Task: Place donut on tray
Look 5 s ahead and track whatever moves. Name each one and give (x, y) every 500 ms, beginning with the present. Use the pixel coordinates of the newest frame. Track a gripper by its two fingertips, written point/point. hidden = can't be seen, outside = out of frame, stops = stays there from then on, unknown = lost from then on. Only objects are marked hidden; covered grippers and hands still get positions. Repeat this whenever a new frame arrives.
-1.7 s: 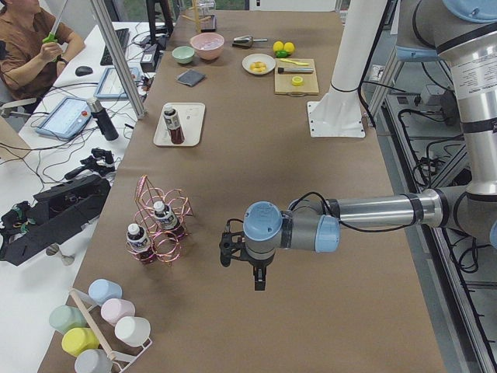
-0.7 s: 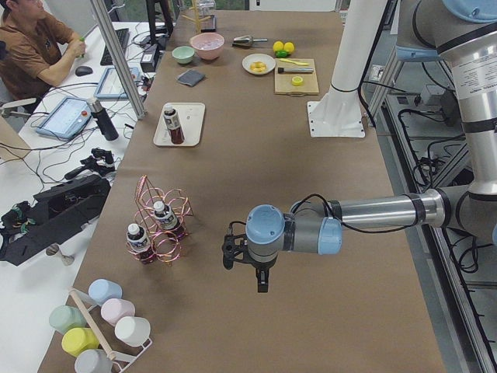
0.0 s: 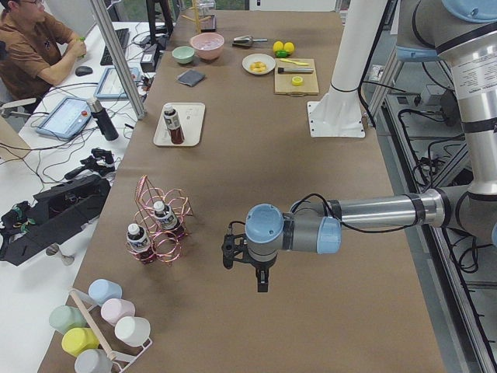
left gripper: outside outside outside outside outside outside outside outside outside (252, 22)/(252, 20) (251, 37)/(252, 34)

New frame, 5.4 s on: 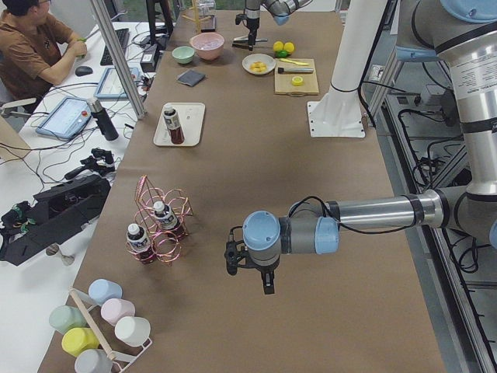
white plate: (259, 64) (259, 64) (258, 64) (255, 63) (252, 63) (245, 66) (226, 78) (206, 90) (191, 102) (186, 111) (182, 118)
yellow donut: (258, 66) (258, 66) (257, 66) (253, 66) (249, 65) (241, 68) (220, 80) (200, 93) (184, 104) (180, 112) (176, 119)
left gripper: (251, 51)/(252, 47) (250, 56)/(251, 52) (250, 60)/(251, 56) (251, 57)/(252, 55) (252, 55)/(253, 53) (249, 57)/(249, 54) (233, 69)/(234, 67) (217, 82)/(219, 79) (205, 93)/(207, 91) (199, 101)/(202, 100) (195, 106)/(201, 105)

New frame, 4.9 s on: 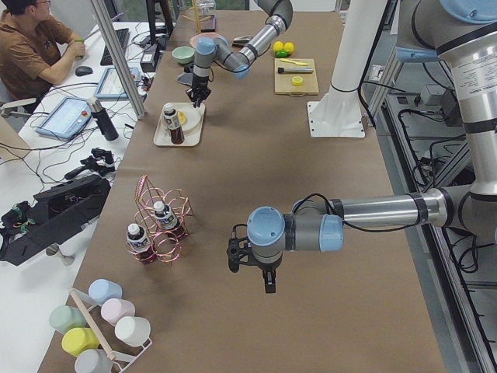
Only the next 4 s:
left gripper: (195, 107)/(199, 106) (194, 104)/(208, 101) (206, 85)/(220, 82) (224, 60)/(234, 55) (243, 35)/(248, 30) (250, 27)/(253, 23) (257, 19)/(258, 15) (257, 17)/(258, 13) (256, 15)/(256, 11)
right gripper: (270, 293)/(270, 289) (270, 293)/(270, 289) (270, 293)/(270, 289) (270, 293)/(270, 289) (271, 294)/(271, 290) (270, 293)/(270, 289) (268, 291)/(268, 288) (263, 294)/(263, 290) (257, 297)/(257, 293)

